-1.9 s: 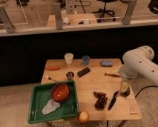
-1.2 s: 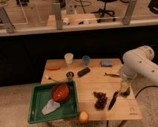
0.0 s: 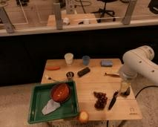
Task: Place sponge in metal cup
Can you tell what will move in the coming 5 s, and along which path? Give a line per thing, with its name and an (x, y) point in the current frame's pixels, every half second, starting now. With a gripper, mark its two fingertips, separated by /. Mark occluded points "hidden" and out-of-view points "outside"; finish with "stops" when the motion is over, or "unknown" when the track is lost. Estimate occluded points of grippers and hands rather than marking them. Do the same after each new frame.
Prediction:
robot's right gripper: (122, 91)/(117, 73) (120, 87)/(115, 70) (114, 72)/(110, 56) (113, 67)/(109, 52) (113, 67)/(110, 52) (114, 64)/(111, 49) (114, 62)/(113, 48) (114, 62)/(112, 49) (112, 64)/(110, 50) (110, 66)/(109, 53) (109, 67)/(109, 54)

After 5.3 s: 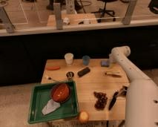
blue sponge: (107, 63) (107, 63) (107, 63) (107, 62) (108, 59) (103, 58) (99, 57) (96, 58) (91, 60) (82, 63) (76, 67)
robot's right gripper: (109, 68)/(109, 55) (109, 69)/(108, 57) (108, 65)/(108, 61) (109, 63)/(109, 62) (111, 60)/(111, 59) (109, 58)/(109, 57) (104, 58)/(104, 56) (103, 58)/(103, 56) (97, 61)/(96, 60) (87, 64)/(87, 63) (81, 67)/(80, 66)

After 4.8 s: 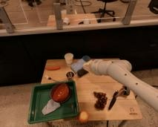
blue sponge: (78, 65) (74, 69) (73, 69) (73, 68) (71, 67) (69, 70) (68, 71) (68, 72) (68, 73) (68, 74) (69, 75)
robot's right gripper: (84, 66)/(83, 65) (78, 69)/(77, 68) (78, 69)/(77, 68) (78, 68)/(77, 67) (75, 67)/(74, 66) (73, 69)/(72, 68) (73, 71)/(72, 70) (72, 72)/(71, 71) (73, 74)/(69, 69) (77, 77)/(68, 66) (78, 77)/(69, 66)

